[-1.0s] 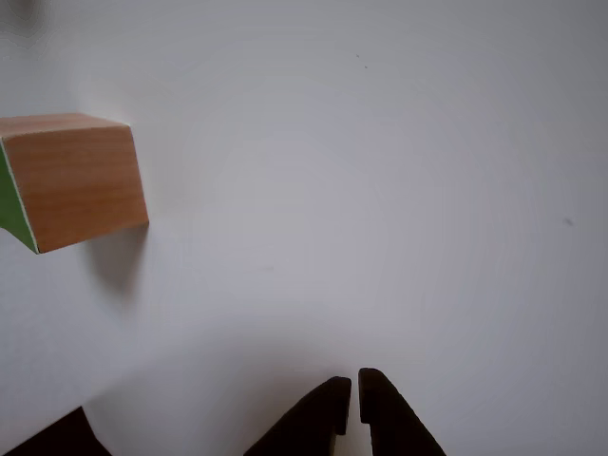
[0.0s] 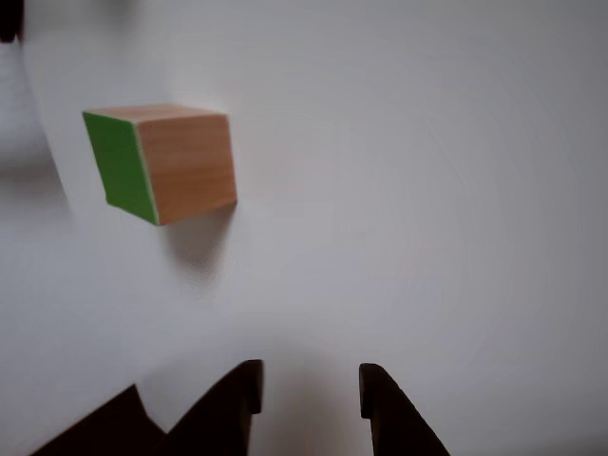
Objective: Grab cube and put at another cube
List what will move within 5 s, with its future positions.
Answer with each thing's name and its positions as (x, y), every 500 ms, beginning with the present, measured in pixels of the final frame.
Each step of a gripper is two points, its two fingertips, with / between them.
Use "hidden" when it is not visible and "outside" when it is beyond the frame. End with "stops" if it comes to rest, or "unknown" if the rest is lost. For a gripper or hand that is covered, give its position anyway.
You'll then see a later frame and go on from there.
wooden cube with green face: (163, 162) (213, 203) (263, 242) (271, 303) (230, 380) (229, 408) (257, 395) stops
black robot gripper: (257, 362)/(368, 365) (154, 368)/(368, 365) (78, 385)/(368, 365) (73, 386)/(368, 365) (73, 386)/(368, 365) (88, 382)/(368, 365) (111, 376)/(368, 365) stops

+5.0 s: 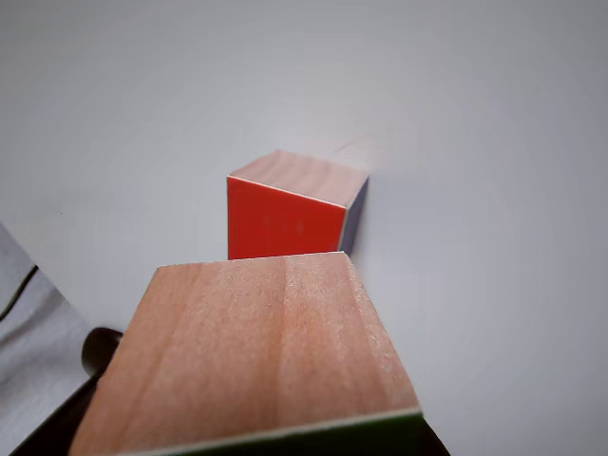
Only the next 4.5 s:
wooden cube with green face: (257, 395) (257, 395) (257, 395) (257, 395) (255, 393) (245, 384) (199, 259) hidden hidden hidden
black robot gripper: (111, 376)/(368, 365) (111, 376)/(368, 365) (111, 376)/(368, 365) (111, 376)/(368, 365) (105, 378)/(368, 365) (74, 386)/(368, 365) (42, 395)/(368, 365) (57, 391)/(368, 365) (174, 382)/(367, 367) (337, 377)/(367, 370)

